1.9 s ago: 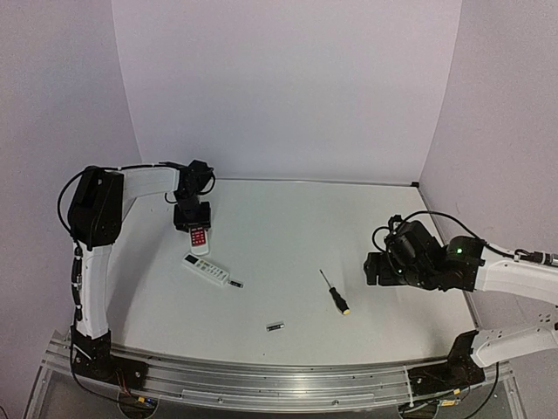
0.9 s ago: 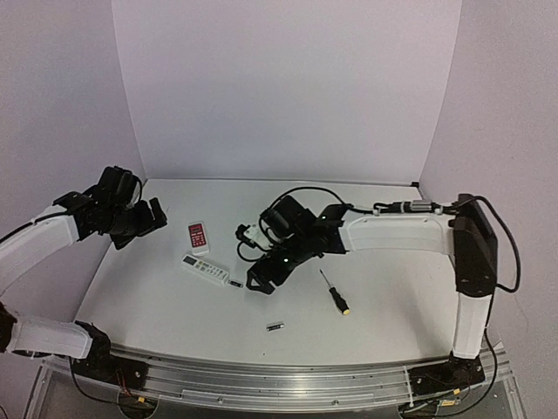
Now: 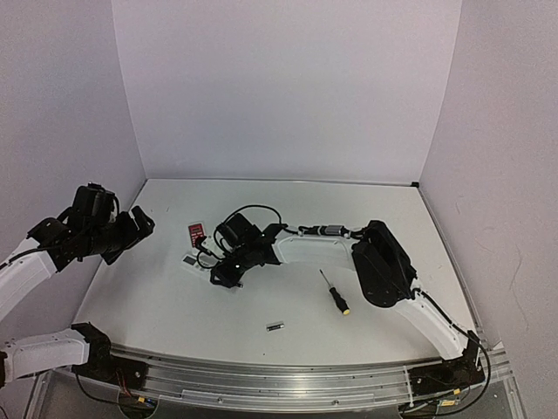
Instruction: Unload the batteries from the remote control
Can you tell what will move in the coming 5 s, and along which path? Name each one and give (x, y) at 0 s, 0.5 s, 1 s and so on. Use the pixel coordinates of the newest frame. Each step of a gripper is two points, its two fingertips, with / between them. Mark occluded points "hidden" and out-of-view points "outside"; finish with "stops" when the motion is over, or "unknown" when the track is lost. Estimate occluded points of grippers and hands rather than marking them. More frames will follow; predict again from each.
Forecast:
long white remote control: (206, 269) (202, 271) (231, 238) (258, 230) (262, 223) (255, 237) (255, 236) (252, 242) (252, 249) (258, 254) (257, 254)
black and silver battery: (235, 284) (235, 284) (252, 292) (254, 299) stops
white battery cover: hidden hidden hidden (271, 240) (279, 234) (272, 247) (277, 242) (275, 239) (275, 244) (280, 249) (283, 248)
robot's left gripper: (124, 245)/(152, 223) (127, 248)/(154, 228) (152, 215)/(175, 201) (203, 216)/(204, 244) (231, 206)/(220, 238) (244, 224)/(236, 238) (240, 230)/(236, 236) (239, 242)/(239, 243) (240, 252)/(240, 250) (246, 256)/(247, 255) (245, 252)/(245, 251)
robot's right gripper: (214, 282)/(222, 271) (211, 281)/(217, 273) (242, 240)/(250, 242) (269, 229)/(273, 239) (276, 226)/(278, 238) (269, 235)/(272, 247) (269, 230)/(273, 246) (316, 203)/(328, 214) (293, 249)/(313, 255) (266, 253)/(285, 256) (272, 248)/(280, 250)

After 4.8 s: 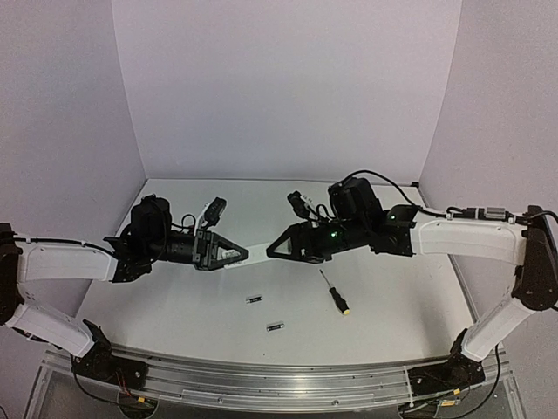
long white remote control: (258, 254) (255, 253) (253, 252) (255, 263) (258, 273) (270, 274) (283, 277) (285, 280) (285, 275) (282, 268) (280, 267)
white battery cover: (281, 249) (285, 246) (292, 242) (304, 255) (323, 266) (350, 267) (358, 269) (353, 282) (350, 288) stops
robot's left gripper: (246, 256)/(247, 254) (245, 252)/(245, 251) (241, 255)/(241, 254) (241, 263)/(242, 262) (244, 273)/(246, 271) (260, 272)/(262, 270) (273, 274)/(276, 272) (276, 278)/(278, 276) (276, 273)/(279, 271) (264, 261)/(274, 256) (237, 249)/(262, 245)
robot's right gripper: (269, 252)/(282, 254) (273, 246)/(283, 248) (282, 247)/(288, 248) (292, 258)/(296, 258) (305, 269)/(305, 269) (357, 275)/(357, 275) (354, 277)/(355, 277) (356, 289)/(358, 292) (366, 289)/(376, 299) (370, 278)/(385, 289) (348, 257)/(371, 270)

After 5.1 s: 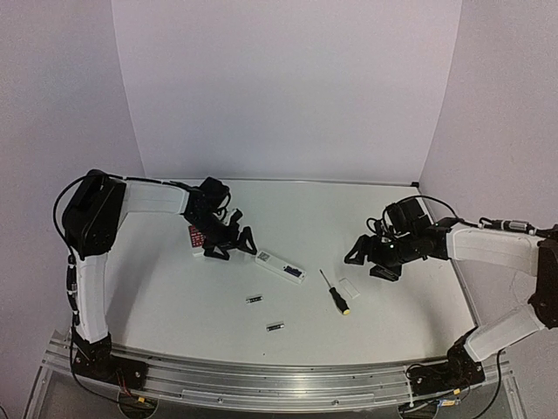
black and yellow screwdriver: (336, 294) (336, 294) (336, 294) (336, 294) (336, 294) (331, 282) (316, 284) (316, 292) (314, 290) (314, 284) (314, 276)
robot's left gripper: (229, 258)/(256, 252) (251, 262)/(278, 255) (263, 251)/(288, 244) (274, 248)/(297, 240) (280, 247)/(301, 239) (279, 246)/(302, 239) (268, 224)/(281, 224) (267, 260)/(275, 252) (276, 269)/(283, 260) (286, 267)/(286, 267) (286, 268)/(286, 267)
robot's right gripper: (347, 259)/(370, 271) (344, 276)/(367, 285) (334, 302)/(359, 302) (330, 302)/(351, 299) (331, 306)/(345, 303) (338, 298)/(345, 297) (324, 300)/(328, 298) (328, 309)/(330, 305) (323, 299)/(325, 295) (324, 301)/(326, 296) (321, 295)/(337, 279)

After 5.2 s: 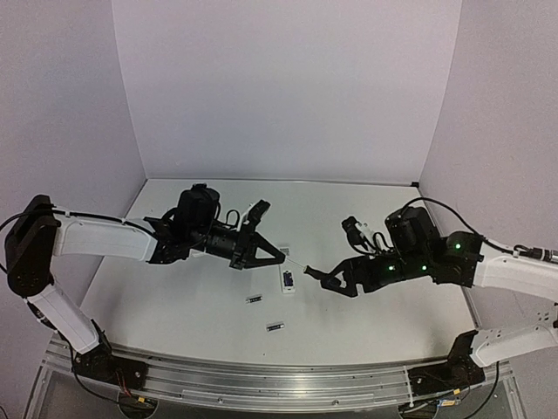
black and yellow screwdriver: (314, 272) (312, 250) (310, 247) (310, 247) (318, 256) (323, 262) (313, 265) (312, 267) stops
robot's left gripper: (283, 258)/(283, 257) (277, 240)/(277, 240) (275, 238)/(275, 238) (274, 236)/(274, 236) (259, 250)/(276, 241) (244, 245)/(270, 236) (260, 250)/(281, 245) (267, 259)/(284, 255) (274, 259)/(288, 256) stops
robot's right gripper: (322, 283)/(343, 277) (307, 256)/(318, 263) (306, 243)/(310, 250) (306, 243)/(306, 244) (321, 259)/(324, 261) (316, 268)/(321, 268) (301, 266)/(306, 265) stops

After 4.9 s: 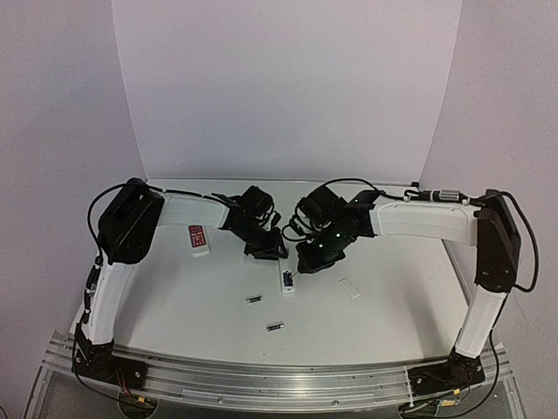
black and yellow screwdriver: (309, 265) (307, 264) (303, 264) (309, 271) (314, 275) (306, 280) (309, 283) (325, 291) (317, 307) (312, 314) (312, 314)
robot's left gripper: (277, 258)/(286, 257) (278, 258)/(285, 257) (278, 258)/(284, 257) (279, 258)/(283, 257) (279, 258)/(283, 257) (280, 262)/(282, 262) (279, 263)/(282, 263) (261, 265)/(274, 263) (182, 236)/(213, 224) (129, 233)/(160, 225) (126, 234)/(155, 232)
robot's right gripper: (301, 270)/(306, 268) (300, 270)/(305, 267) (296, 272)/(301, 268) (301, 279)/(306, 276) (309, 282)/(313, 282) (297, 281)/(301, 281) (300, 284)/(303, 283) (319, 287)/(322, 287) (323, 297)/(345, 295) (396, 258)/(426, 263) (415, 256)/(441, 263)

